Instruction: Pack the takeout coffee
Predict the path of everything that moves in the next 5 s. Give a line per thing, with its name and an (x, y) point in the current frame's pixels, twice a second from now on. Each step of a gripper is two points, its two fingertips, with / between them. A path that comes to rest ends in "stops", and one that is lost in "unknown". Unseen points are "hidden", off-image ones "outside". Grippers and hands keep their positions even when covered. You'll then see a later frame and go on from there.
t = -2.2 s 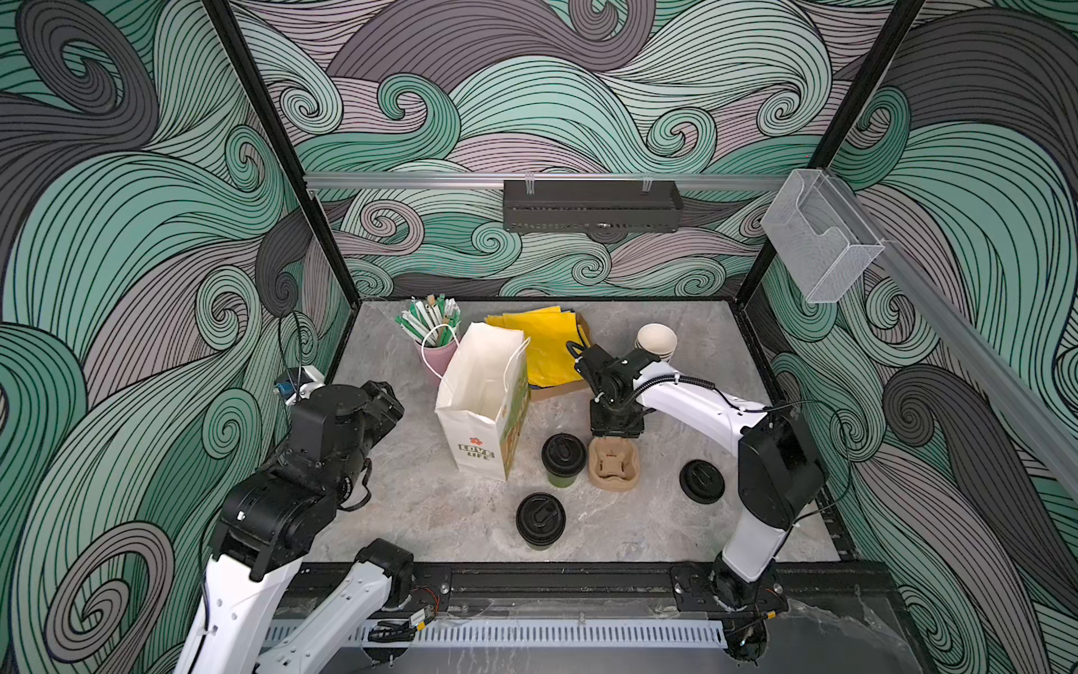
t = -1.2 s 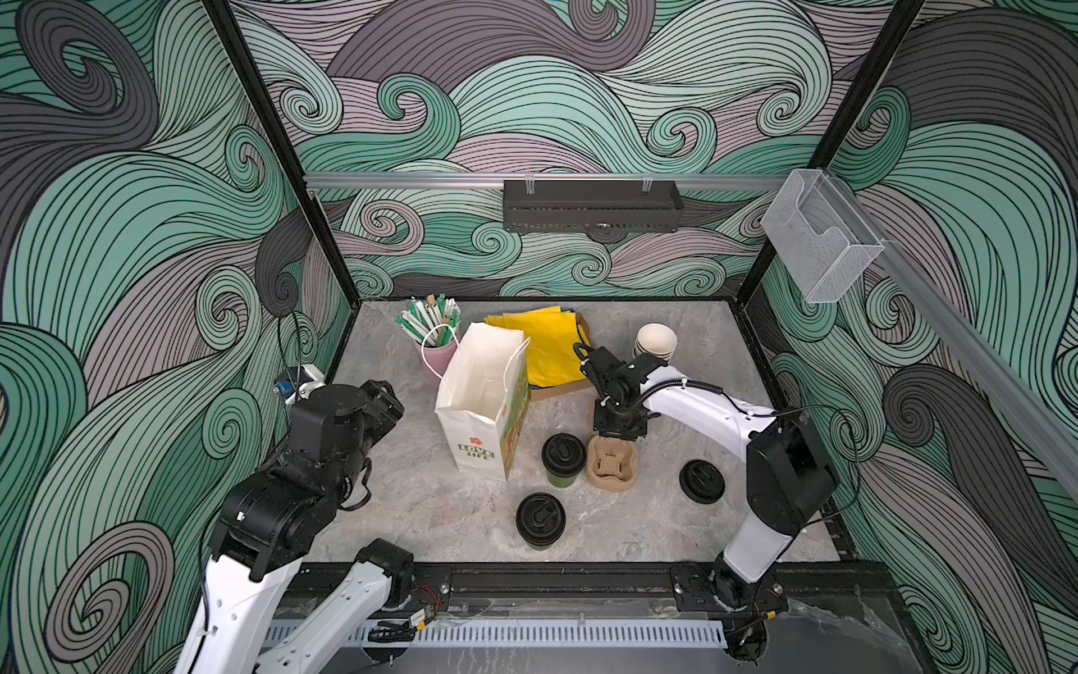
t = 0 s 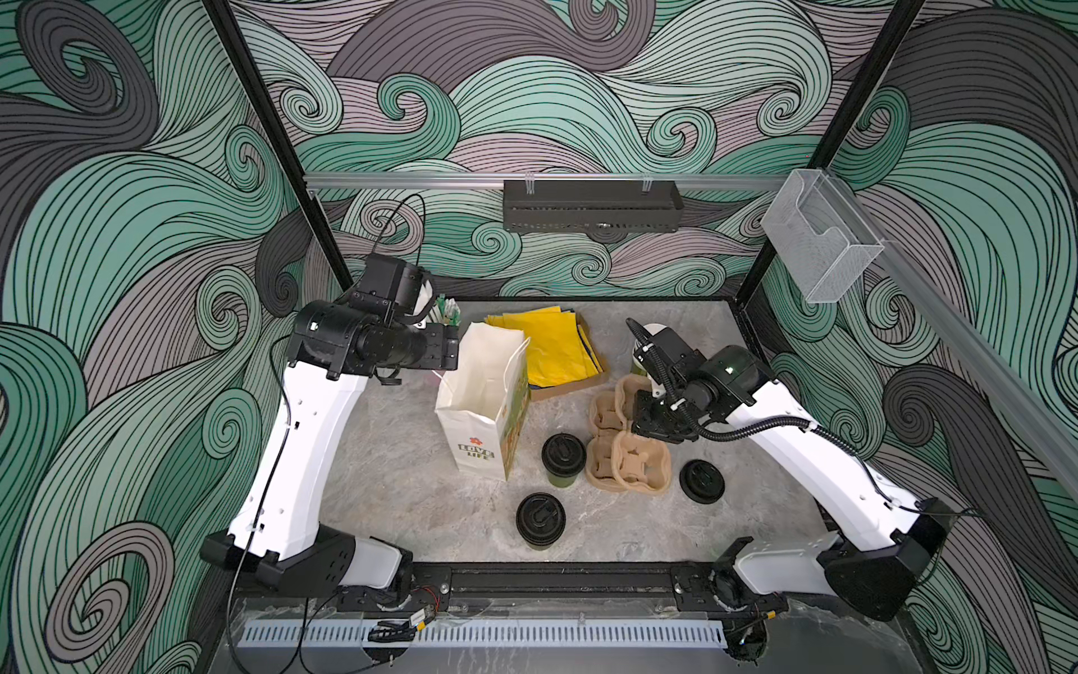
brown pulp cup carrier: (640, 433) (640, 433) (643, 427) (644, 411) (640, 386) (586, 380) (533, 374) (496, 367) (489, 360) (492, 357) (495, 376)
robot's left gripper: (407, 349)/(456, 351) (424, 364)/(453, 366) (441, 364)/(453, 365) (449, 368)/(450, 368) (451, 379)/(452, 378) (455, 388)/(456, 387) (446, 390)/(458, 381) (453, 392)/(454, 391) (458, 399)/(459, 398) stops
robot's right gripper: (635, 430)/(649, 433) (634, 429)/(648, 432) (638, 424)/(653, 428) (643, 415)/(658, 419) (632, 380)/(646, 385) (548, 359)/(561, 362) (508, 375)/(522, 377) (487, 364)/(500, 365) (484, 355)/(498, 356) (488, 357)/(502, 356) (490, 374)/(504, 372)

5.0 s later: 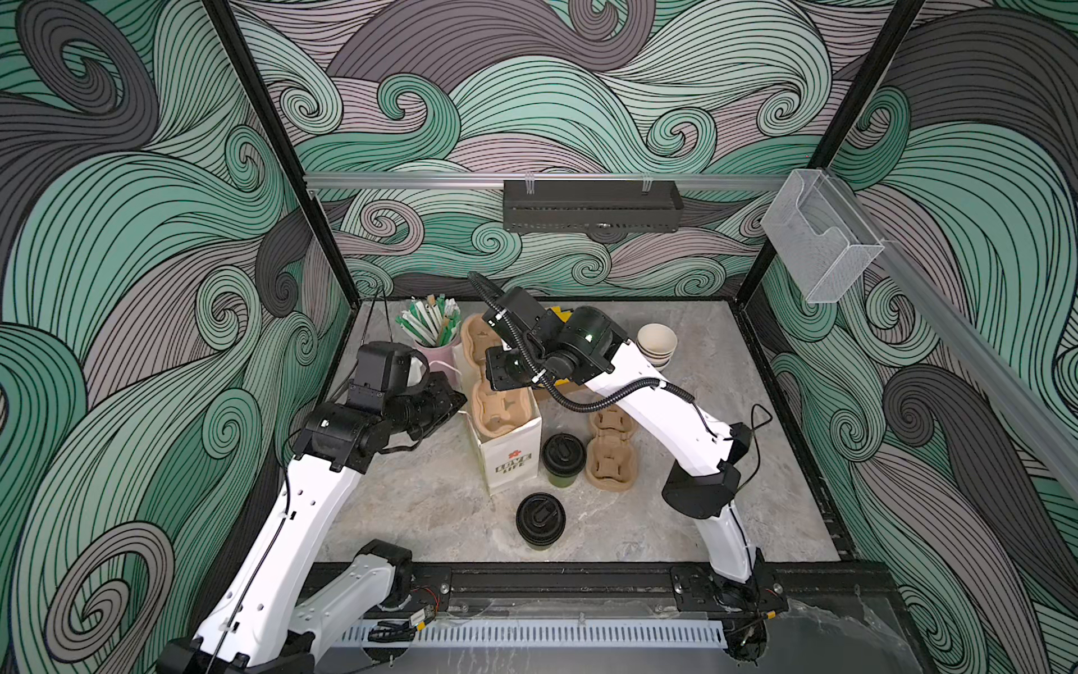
brown pulp cup carrier: (495, 376) (496, 385) (496, 394) (497, 402) (499, 407) (502, 411) (504, 418) stops
robot's right gripper: (490, 374)/(504, 372) (493, 387)/(507, 386) (494, 394)/(508, 393) (493, 404)/(507, 403) (494, 411)/(508, 411) (495, 418)/(510, 418) (497, 424)/(512, 424) (497, 430)/(513, 429) (491, 430)/(516, 429) (487, 410)/(514, 410) (460, 382)/(487, 379)

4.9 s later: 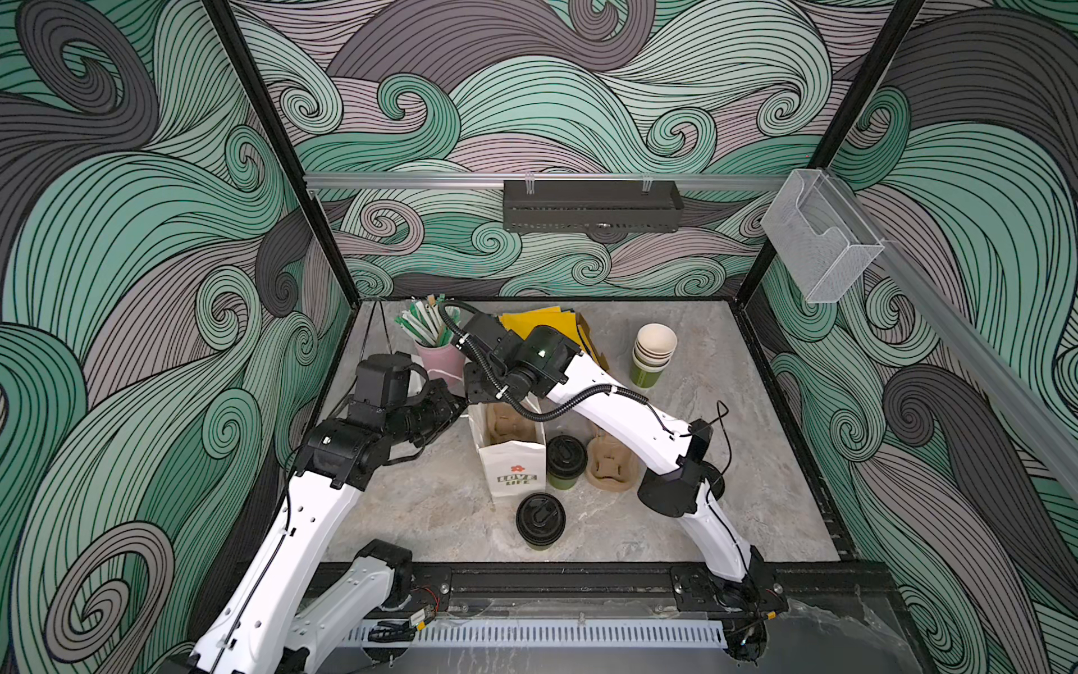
brown pulp cup carrier: (509, 423) (509, 423) (509, 423) (509, 423) (508, 423) (502, 422) (486, 419) stops
white paper bag: (507, 423) (507, 423) (507, 423) (507, 423) (506, 423) (499, 421) (484, 417) (479, 410) stops
robot's left gripper: (466, 404)/(467, 403) (459, 407)/(473, 393) (430, 403)/(464, 380) (412, 394)/(458, 373) (424, 400)/(464, 383) (424, 398)/(463, 379) (412, 405)/(449, 384) (410, 429)/(436, 408) (427, 416)/(435, 409) (447, 408)/(448, 407) (448, 414)/(456, 404)
robot's right gripper: (467, 388)/(493, 386) (443, 381)/(476, 369) (517, 421)/(552, 409) (511, 427)/(554, 417) (531, 410)/(554, 406) (523, 400)/(525, 399) (493, 396)/(495, 396) (501, 384)/(502, 383) (504, 382)/(519, 378) (515, 377)/(520, 375) (512, 372)/(534, 366)

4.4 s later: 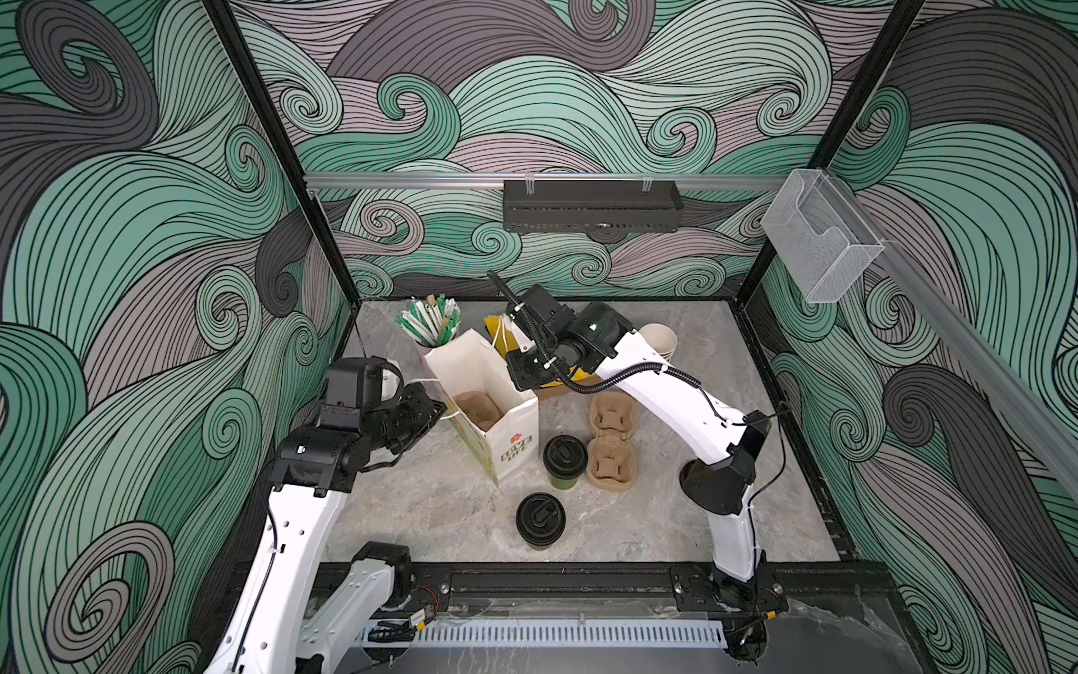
robot's left gripper: (444, 408)/(445, 407) (450, 412)/(454, 407) (437, 417)/(454, 397) (420, 417)/(441, 395) (403, 429)/(425, 405) stops
robot's right gripper: (514, 378)/(521, 376) (515, 374)/(530, 369) (534, 399)/(567, 386) (537, 511)/(571, 480) (532, 540)/(567, 503) (527, 529)/(563, 496) (527, 531)/(559, 502) (528, 533)/(558, 505) (528, 533)/(557, 506) (531, 532)/(557, 507) (553, 528)/(580, 504)

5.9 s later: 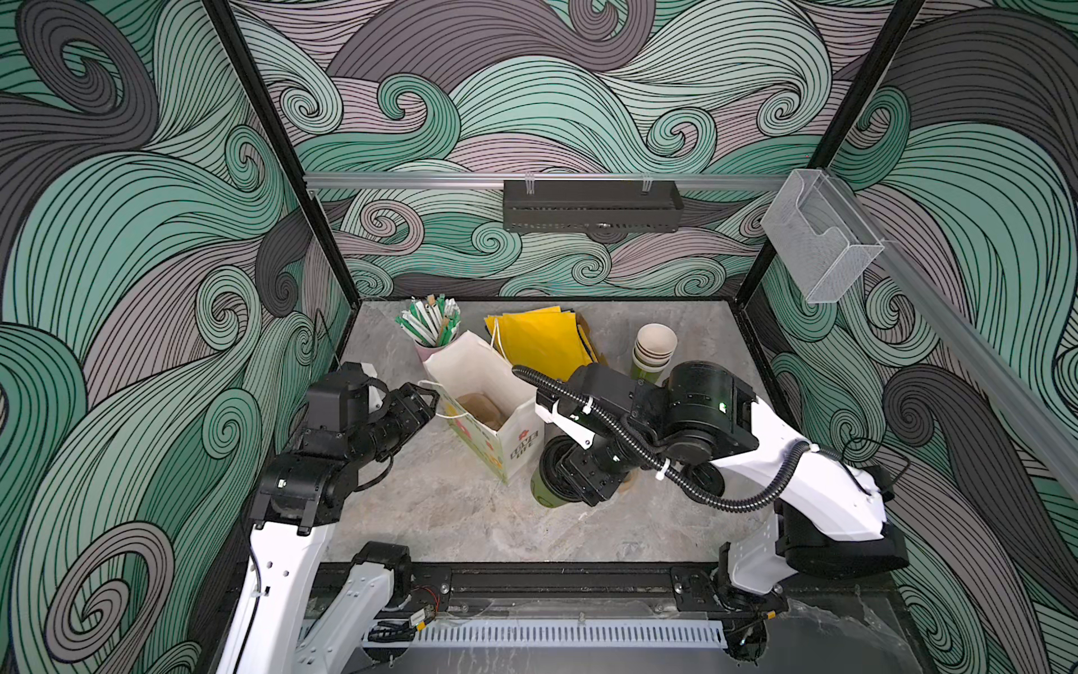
green coffee cup with black lid: (559, 473) (540, 438) (520, 403) (506, 394) (490, 393) (486, 395) (485, 394) (485, 387) (488, 390) (492, 402) (497, 408)
robot's left gripper: (415, 417)/(437, 394) (428, 409)/(433, 403) (438, 412)/(439, 411) (437, 419)/(438, 418) (438, 420)/(438, 419) (443, 419)/(444, 418) (448, 413)/(448, 412) stops
robot's right gripper: (561, 483)/(586, 454) (533, 442)/(559, 414) (527, 412)/(553, 388) (520, 400)/(547, 377) (489, 400)/(514, 376) (486, 405)/(510, 382) (480, 400)/(504, 379) (486, 392)/(512, 372) (480, 398)/(504, 378) (488, 408)/(512, 388) (495, 417)/(519, 397)

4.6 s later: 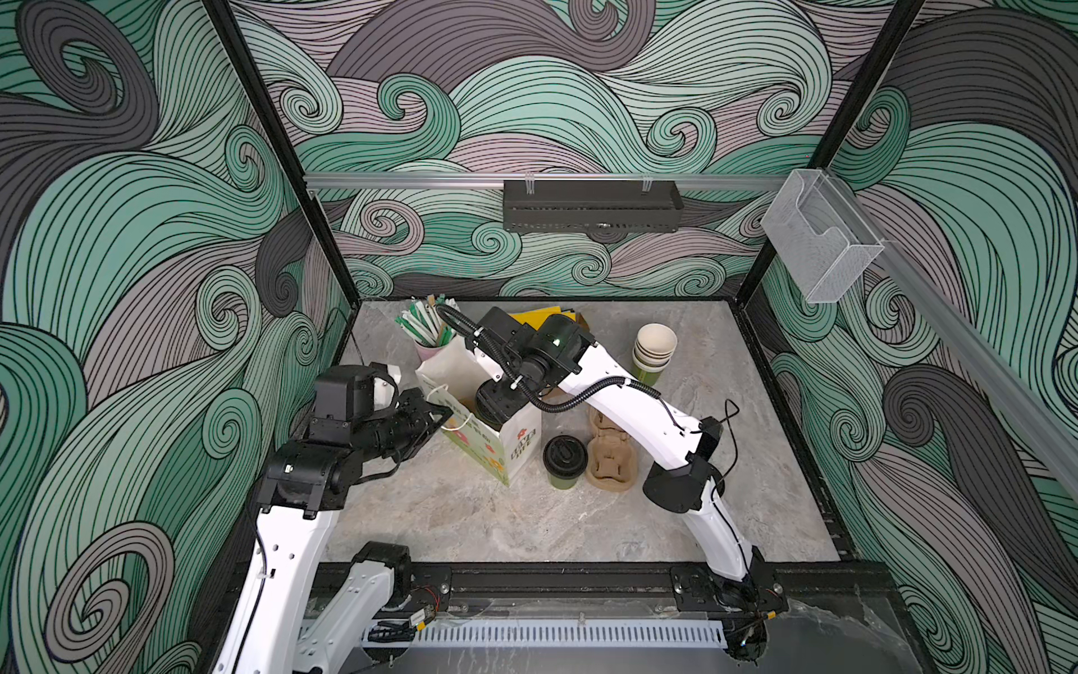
robot's right gripper: (491, 411)/(514, 391) (495, 417)/(519, 398) (492, 423)/(515, 404) (494, 424)/(517, 406) (492, 427)/(515, 408) (490, 429)/(513, 411) (492, 429)/(515, 411) (500, 430)/(524, 412) stops

